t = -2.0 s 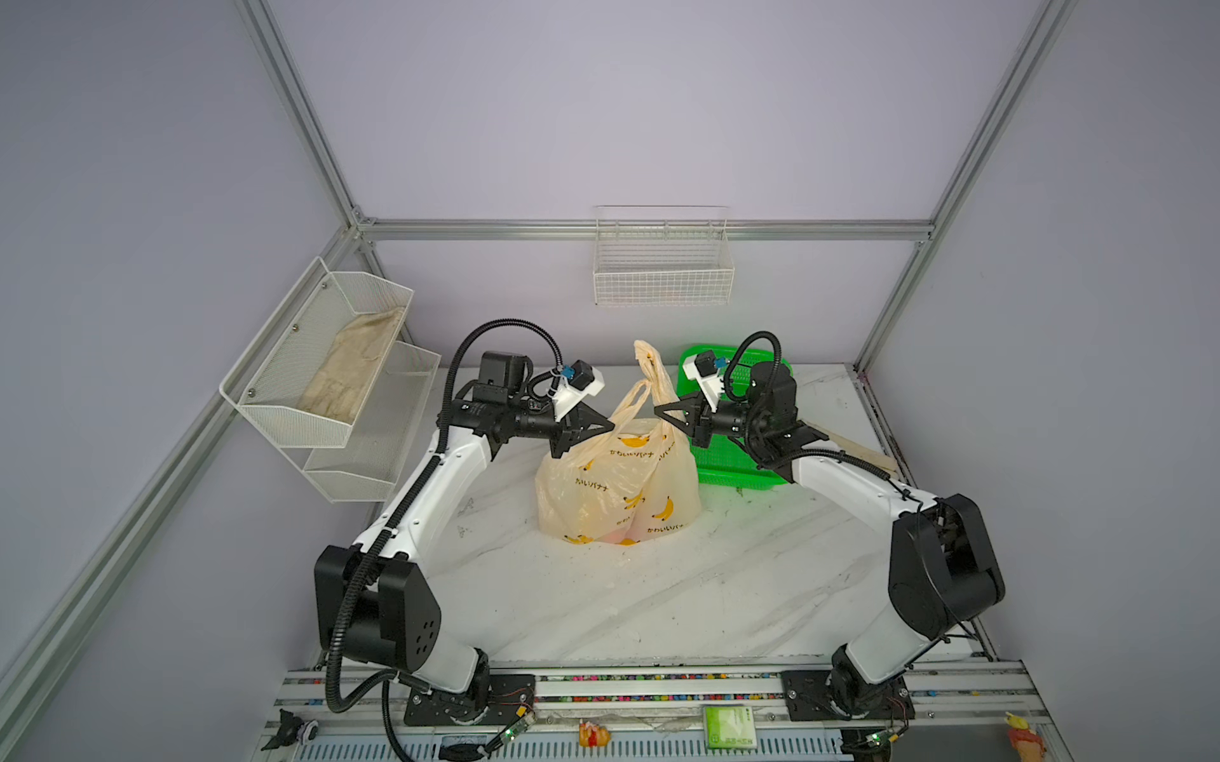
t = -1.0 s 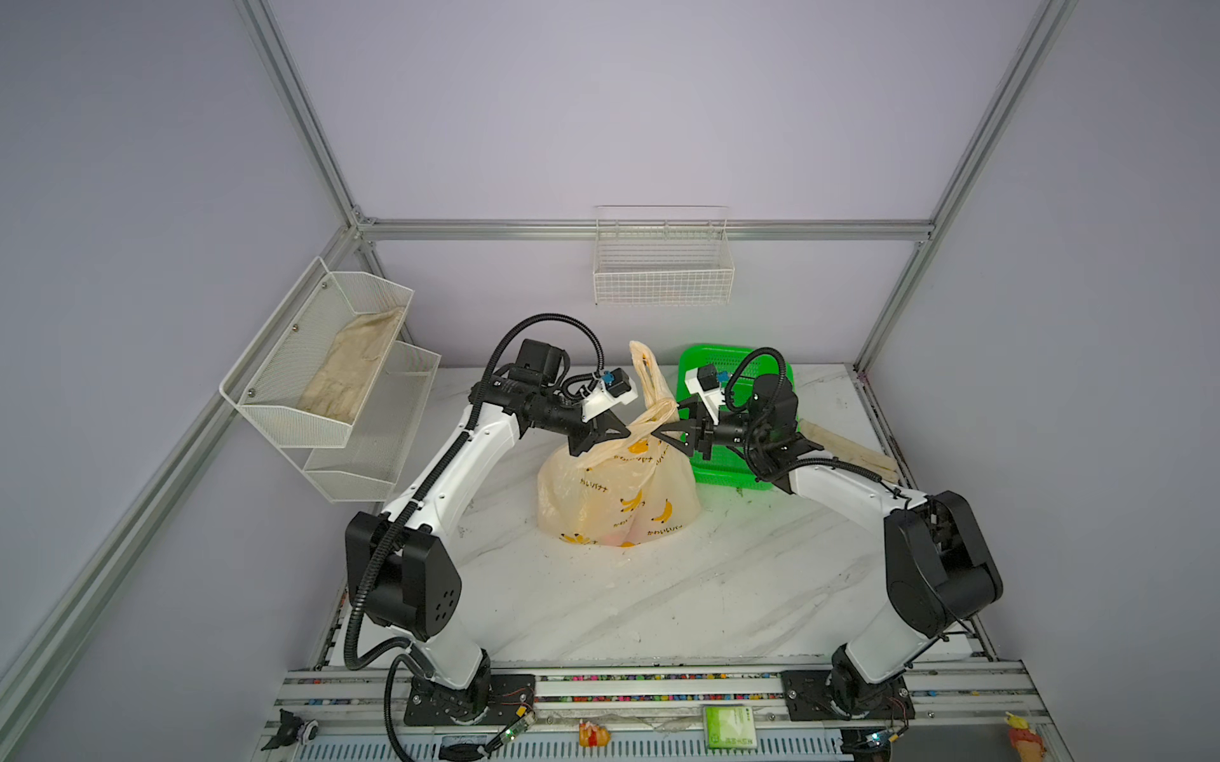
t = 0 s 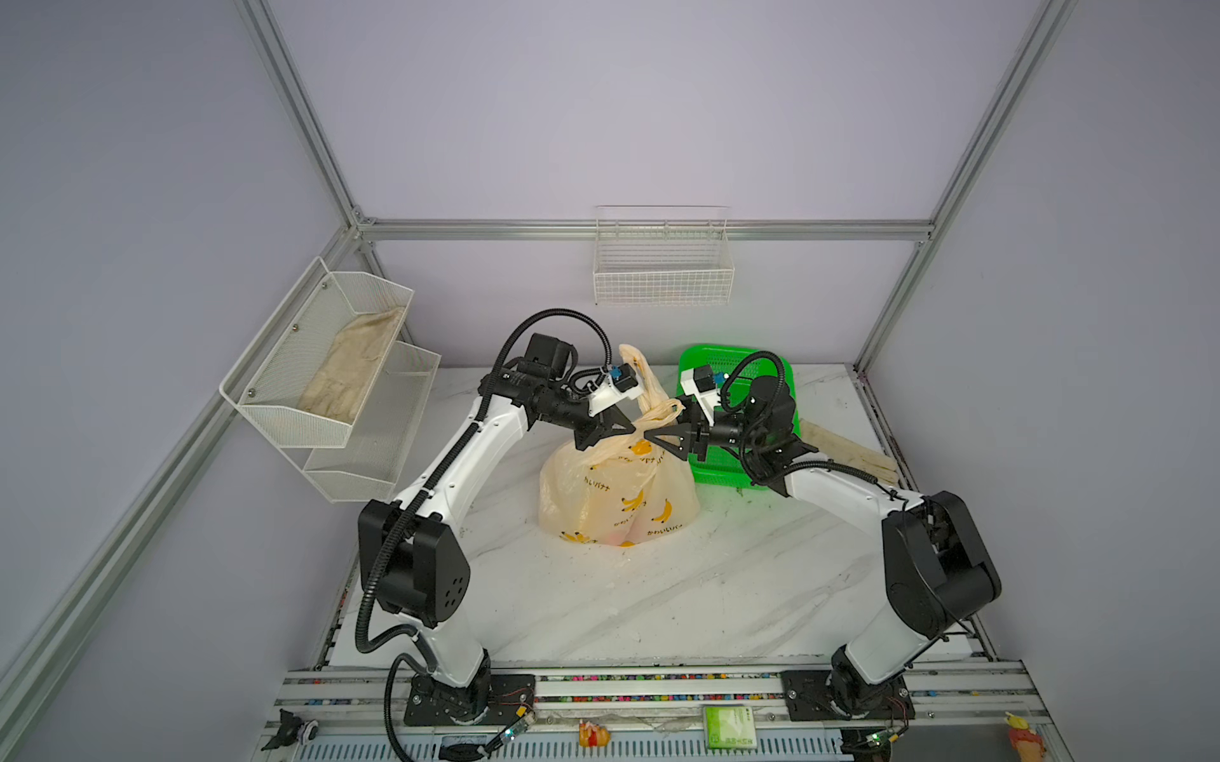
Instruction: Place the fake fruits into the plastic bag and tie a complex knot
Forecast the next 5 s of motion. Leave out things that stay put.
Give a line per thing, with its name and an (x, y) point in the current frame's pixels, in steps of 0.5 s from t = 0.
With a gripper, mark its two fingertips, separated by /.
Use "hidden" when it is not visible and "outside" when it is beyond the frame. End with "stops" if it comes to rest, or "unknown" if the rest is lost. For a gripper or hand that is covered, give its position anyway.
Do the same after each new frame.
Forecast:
robot's left gripper: (634, 428)/(635, 429) (635, 426)/(635, 427) (614, 382)/(629, 408) (632, 366)/(644, 377) (629, 373)/(629, 373) (612, 401)/(612, 402) (627, 414)/(628, 415) (633, 412)/(633, 413) (639, 415)/(639, 416) (640, 418)/(646, 425) (620, 438)/(636, 468)
robot's right gripper: (644, 435)/(648, 413) (644, 427)/(645, 422) (644, 426)/(645, 425) (641, 433)/(641, 432) (642, 422)/(643, 421) (641, 416)/(642, 414) stops

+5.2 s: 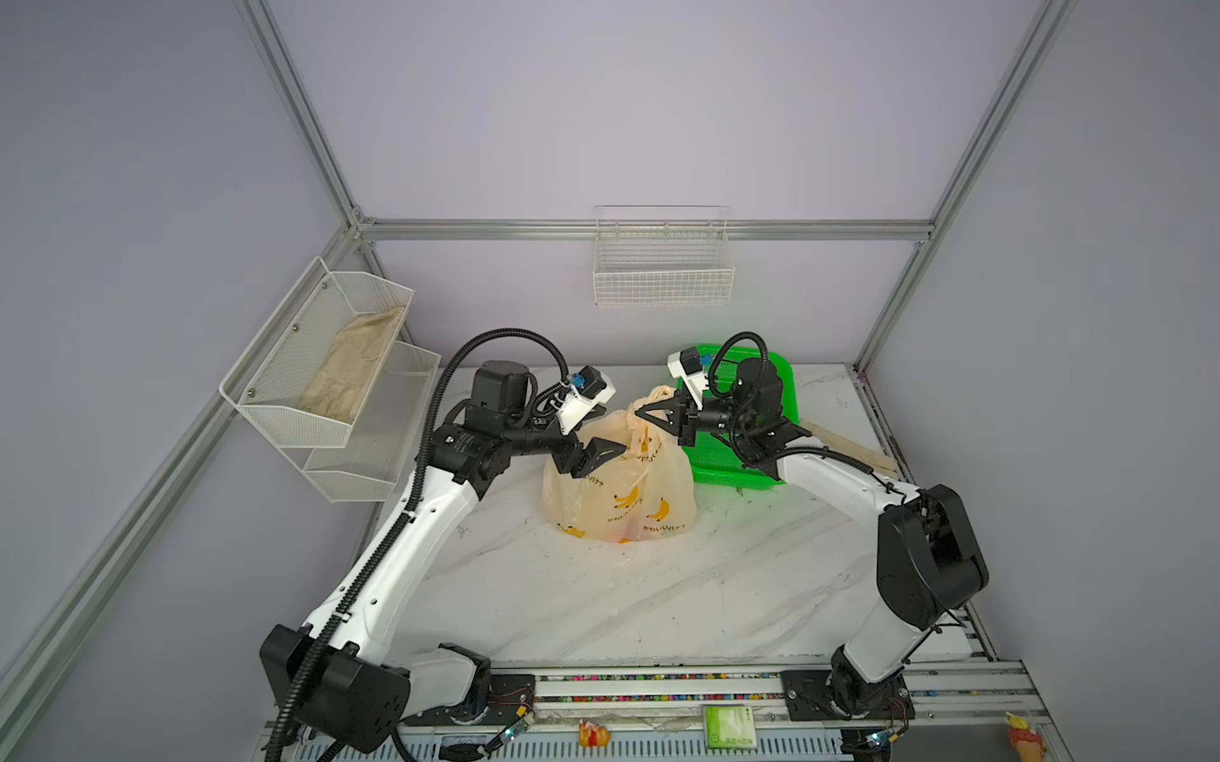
robot's left gripper: (606, 412)/(624, 447) (619, 402)/(630, 438) (629, 410)/(634, 431) (633, 419)/(636, 432) (635, 423)/(635, 424) (635, 410)/(635, 411) (636, 410)/(637, 411) (633, 411)/(634, 414) (623, 415)/(628, 434) (625, 432)/(626, 436) (629, 429)/(629, 430)

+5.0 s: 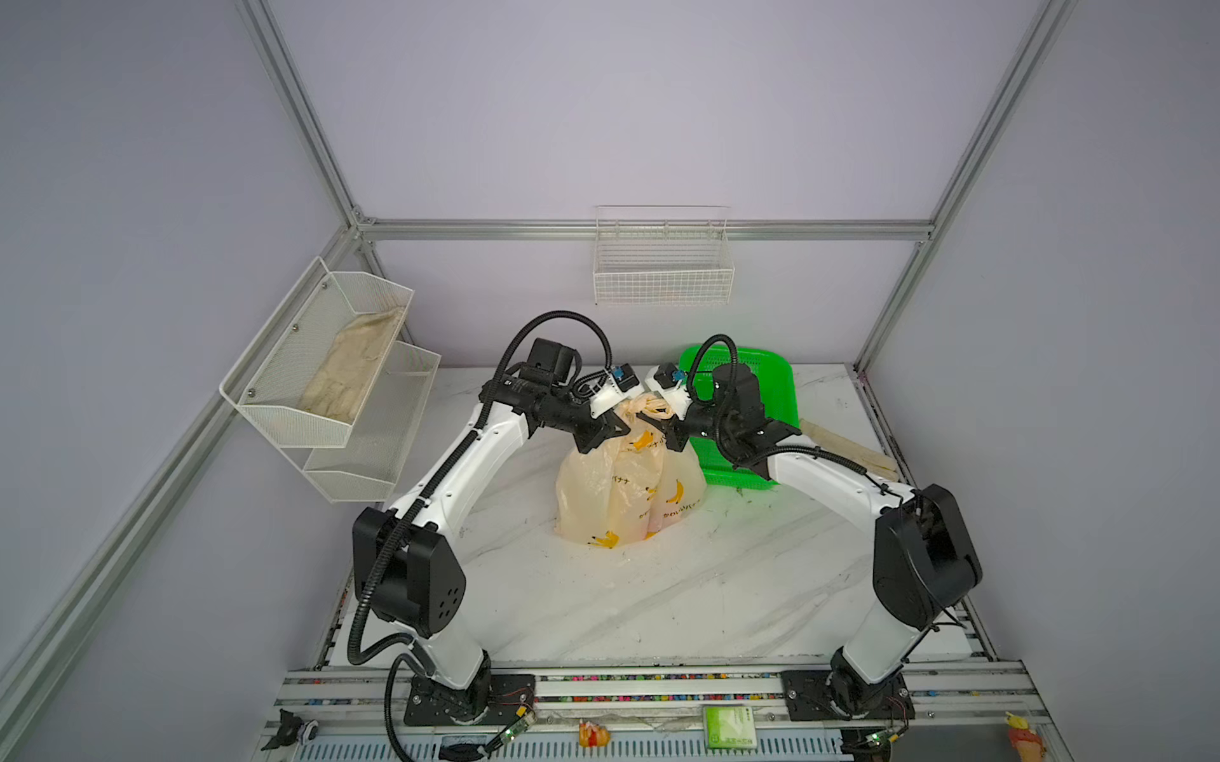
beige plastic bag with banana print: (629, 476) (627, 478) (620, 477) (613, 485) (616, 499) stops
robot's left gripper: (629, 429)/(629, 430) (639, 429)/(640, 430) (637, 429)/(648, 442) (609, 454)/(625, 471) (631, 459)/(647, 476) (578, 446)/(612, 478) (571, 439)/(586, 451) (614, 455)/(624, 464) (582, 443)/(596, 455) (583, 441)/(591, 452) (590, 425)/(598, 436)
robot's right gripper: (636, 413)/(636, 412) (629, 400)/(630, 399) (619, 404)/(619, 403) (616, 410)/(616, 409) (611, 416)/(611, 416) (608, 423)/(608, 422) stops

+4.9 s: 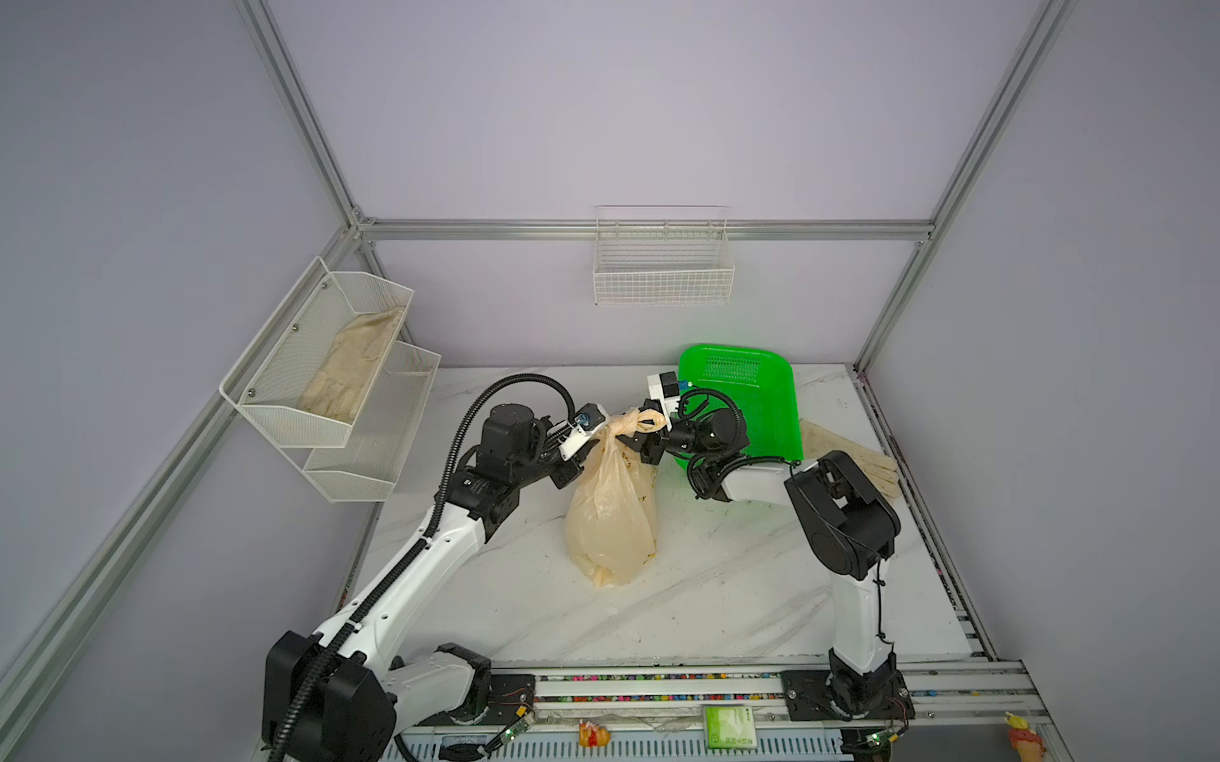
robot's right gripper: (601, 425)/(601, 425) (600, 426)/(600, 425) (599, 425)/(599, 424) (598, 426)/(598, 426) (595, 426)/(595, 426) (595, 427)/(595, 427) (601, 426)/(602, 417) (620, 425)/(626, 405) (630, 424)/(643, 395) (630, 432)/(636, 410) (631, 423)/(636, 407)

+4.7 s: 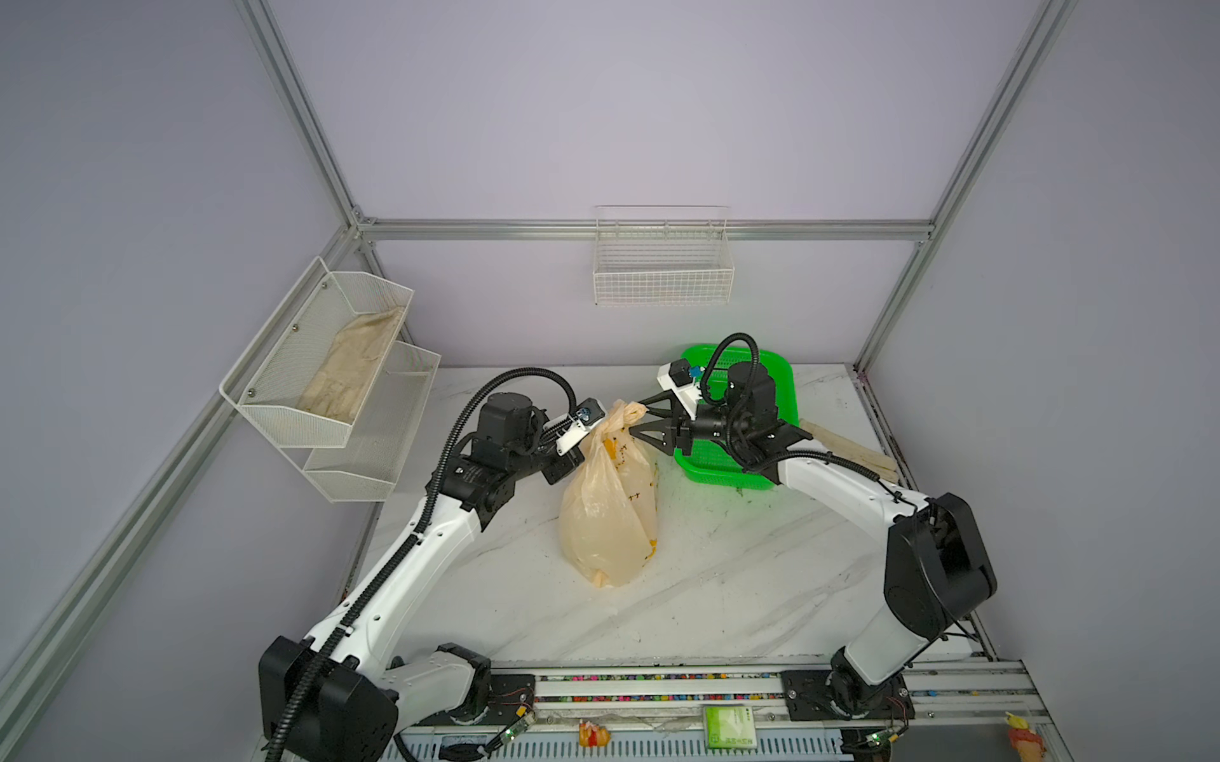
robot's left gripper: (586, 432)/(586, 433) (587, 432)/(587, 434) (577, 429)/(578, 430) (557, 428)/(558, 429) (554, 435)/(555, 436) (548, 434)/(561, 458) (563, 428)/(574, 452) (574, 425)/(582, 450) (580, 437)/(583, 447) (572, 431)/(573, 432) (548, 439)/(548, 440)
robot's right gripper: (630, 431)/(636, 408) (634, 417)/(636, 410) (652, 423)/(653, 422) (670, 438)/(670, 438) (673, 438)/(673, 437) (673, 438)/(674, 437) (673, 438)/(674, 437) (674, 438)/(674, 437) (674, 438)/(674, 438) (679, 436)/(679, 435) (695, 455)/(695, 455)

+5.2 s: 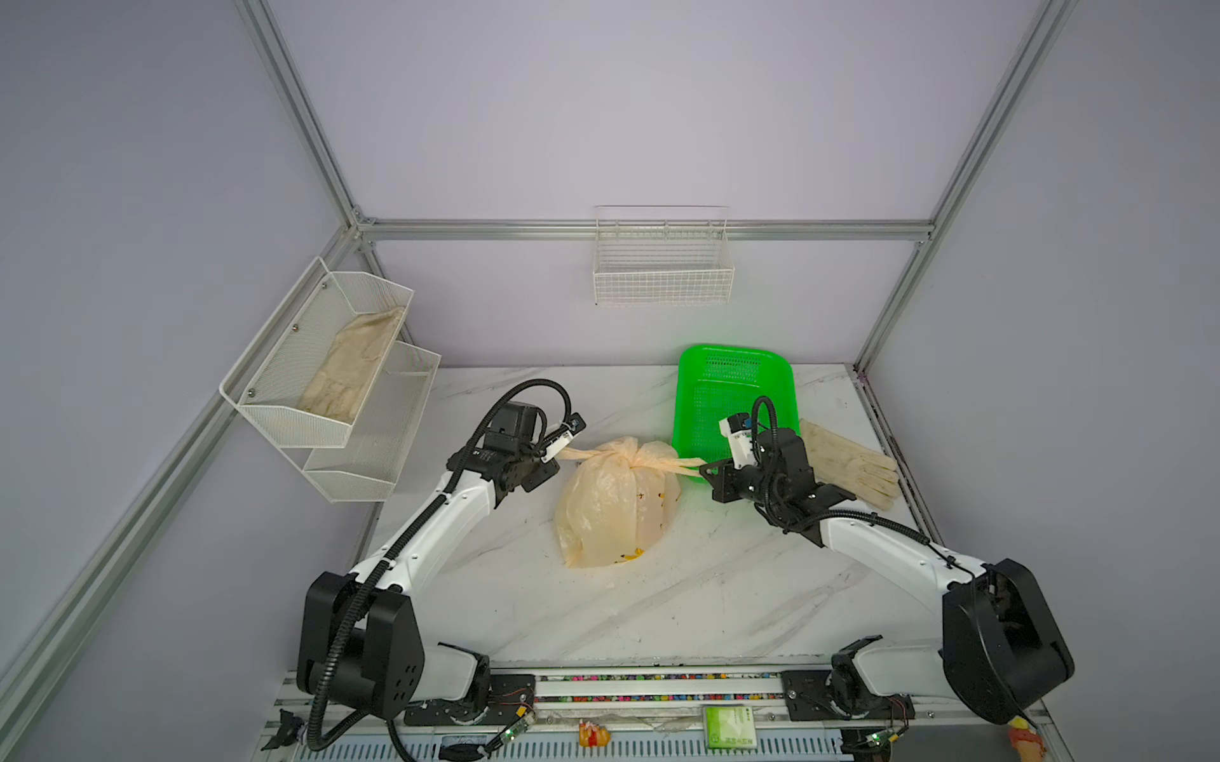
robot's left gripper: (539, 451)/(539, 452) (530, 438)/(542, 457) (541, 440)/(556, 476) (561, 439)/(565, 454) (553, 449)/(554, 450) (532, 437)/(550, 462) (465, 433)/(522, 434) (456, 474)/(506, 472) (466, 475)/(512, 474) stops
robot's right gripper: (705, 468)/(706, 468) (700, 469)/(701, 469) (698, 468)/(699, 467) (697, 466)/(698, 466) (710, 476)/(710, 476) (721, 475)/(733, 474) (766, 428)/(812, 434) (790, 459)/(839, 472) (790, 444)/(836, 456) (787, 431)/(833, 442) (787, 431)/(833, 442)

